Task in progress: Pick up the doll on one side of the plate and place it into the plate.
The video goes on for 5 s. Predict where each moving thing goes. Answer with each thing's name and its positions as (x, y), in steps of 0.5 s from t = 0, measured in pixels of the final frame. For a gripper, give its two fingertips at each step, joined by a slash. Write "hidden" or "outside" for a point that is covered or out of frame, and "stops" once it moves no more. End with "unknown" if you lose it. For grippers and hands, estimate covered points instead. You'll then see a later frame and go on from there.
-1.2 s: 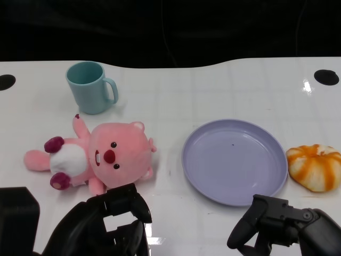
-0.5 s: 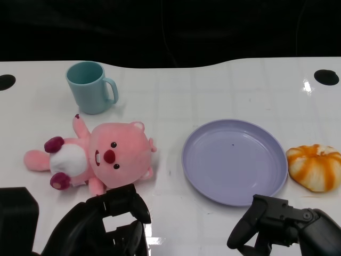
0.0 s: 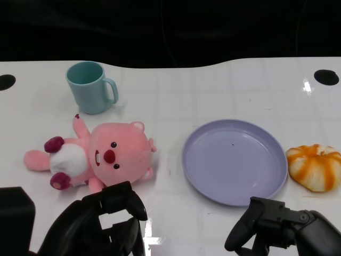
pink plush doll: (97, 157) (97, 157) (97, 157) (97, 157) (97, 157) (97, 157) (98, 155) (100, 154) (103, 162) (132, 151) (167, 135)
left gripper: (135, 219)/(145, 219) (128, 208)/(134, 178) (121, 197)/(123, 137) (107, 184)/(111, 116) (94, 178)/(99, 118) (87, 174)/(93, 124) (86, 170)/(92, 129) (89, 168)/(95, 135) (92, 176)/(96, 140) (120, 167)/(123, 126) (155, 153)/(156, 108)
right gripper: (235, 250)/(226, 248) (231, 249)/(223, 247) (228, 248)/(219, 247) (228, 249)/(219, 247) (228, 250)/(219, 248) (228, 250)/(219, 248) (227, 251)/(218, 249) (226, 252)/(217, 251) (225, 250)/(216, 249) (222, 249)/(213, 247) (218, 247)/(209, 246)

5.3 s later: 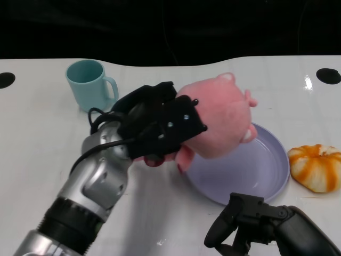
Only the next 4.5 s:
pink plush doll: (189, 126) (210, 142) (232, 158) (232, 159) stops
left gripper: (176, 145)/(175, 98) (202, 152)/(201, 103) (228, 159)/(228, 108) (212, 157)/(217, 115) (195, 154)/(206, 122) (178, 151)/(196, 130) (161, 179)/(172, 165) (144, 207)/(149, 201) (134, 225)/(136, 223) (136, 227)/(139, 225)
right gripper: (215, 246)/(206, 245) (215, 249)/(206, 247) (215, 251)/(206, 249) (218, 250)/(210, 249) (222, 250)/(213, 249) (226, 250)/(217, 249) (228, 250)/(220, 248) (230, 250)/(222, 248) (232, 251)/(224, 249) (234, 253)/(225, 252)

